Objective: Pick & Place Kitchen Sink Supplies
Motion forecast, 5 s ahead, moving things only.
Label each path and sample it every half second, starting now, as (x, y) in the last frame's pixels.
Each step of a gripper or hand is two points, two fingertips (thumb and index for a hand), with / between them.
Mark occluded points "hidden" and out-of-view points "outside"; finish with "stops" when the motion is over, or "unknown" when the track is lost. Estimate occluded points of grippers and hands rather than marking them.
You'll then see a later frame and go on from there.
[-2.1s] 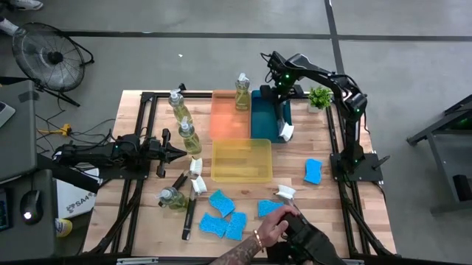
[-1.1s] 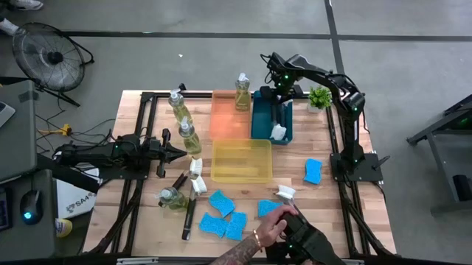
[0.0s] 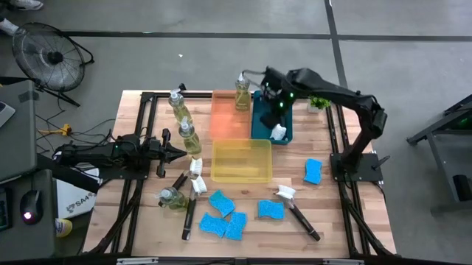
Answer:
black dish brush with white head: (298, 211) (298, 211) (298, 211) (298, 211) (298, 211) (298, 211) (293, 206) (287, 174) (281, 138) (277, 108) (268, 99)
robot's right gripper: (266, 125)/(271, 119) (284, 152)/(290, 143) (306, 179)/(313, 172) (300, 206)/(306, 199) (292, 218)/(298, 211) (291, 218)/(297, 212) (288, 211)/(292, 208) (278, 177)/(281, 175) (275, 138)/(277, 136) (270, 109)/(273, 108) (262, 99)/(266, 99)

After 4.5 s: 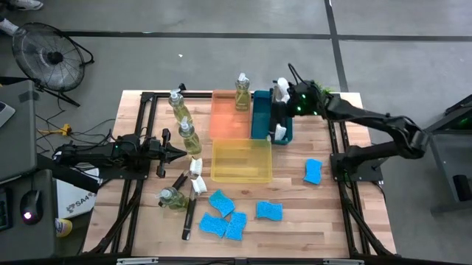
black dish brush with white head: (277, 108) (268, 99) (266, 107) (269, 109) (268, 111) (264, 112) stops
tattooed human hand: outside (289, 264)/(316, 261) (285, 261)/(299, 250) (284, 263)/(298, 252) (283, 264)/(297, 255) (285, 264)/(300, 258) outside outside outside outside outside
robot's right gripper: (270, 109)/(273, 108) (262, 99)/(266, 99) (262, 106)/(265, 107) (264, 108)/(268, 108) (264, 110)/(270, 110) (263, 107)/(270, 107) (288, 121)/(297, 120) (307, 144)/(318, 142) (311, 161)/(325, 160) (307, 175)/(321, 176) (307, 178)/(321, 180)

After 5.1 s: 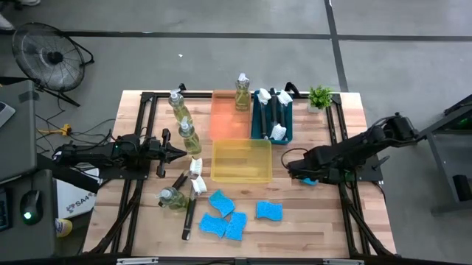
blue sponge: (310, 172) (307, 172) (304, 170) (304, 170) (304, 167) (292, 158) (278, 157) (266, 161) (262, 163) stops
robot's right gripper: (304, 179)/(318, 181) (299, 177)/(314, 181) (301, 177)/(308, 179) (303, 177)/(306, 178) (305, 176)/(306, 176) (292, 170)/(293, 170) (271, 159)/(272, 159) (263, 169)/(265, 169) stops

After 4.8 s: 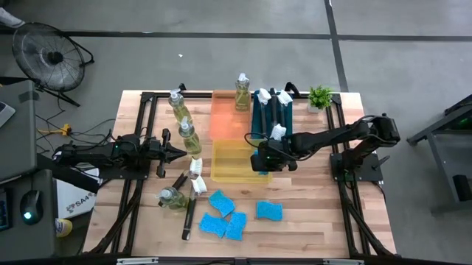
robot's right gripper: (262, 171)/(264, 171) (262, 171)/(264, 171) (260, 172)/(266, 172) (266, 191)/(271, 189) (274, 208)/(275, 199) (281, 216)/(279, 201) (277, 220)/(276, 203) (276, 221)/(275, 201) (274, 223)/(273, 203) (273, 220)/(272, 202) (272, 218)/(271, 203)

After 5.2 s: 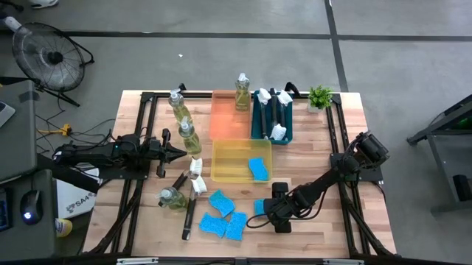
blue sponge: (267, 208) (263, 208) (249, 197) (249, 181) (258, 164) (257, 160) (256, 160) (256, 160) (256, 161) (254, 163) (254, 166)
robot's right gripper: (272, 217)/(271, 204) (268, 217)/(267, 204) (251, 210)/(255, 197) (245, 193)/(254, 188) (255, 172)/(266, 170) (253, 165)/(265, 165) (252, 168)/(263, 168) (251, 169)/(264, 169) (250, 169)/(263, 168) (247, 169)/(260, 167) (245, 172)/(260, 168)

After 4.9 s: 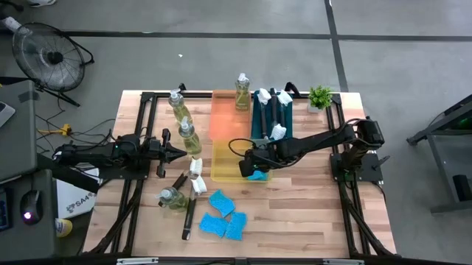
robot's right gripper: (246, 171)/(261, 168) (240, 184)/(251, 172) (240, 202)/(248, 186) (233, 211)/(247, 204) (227, 211)/(242, 206) (225, 209)/(240, 205) (222, 210)/(237, 206) (219, 213)/(233, 210) (221, 211)/(230, 208) (224, 210)/(228, 209) (224, 210)/(226, 209)

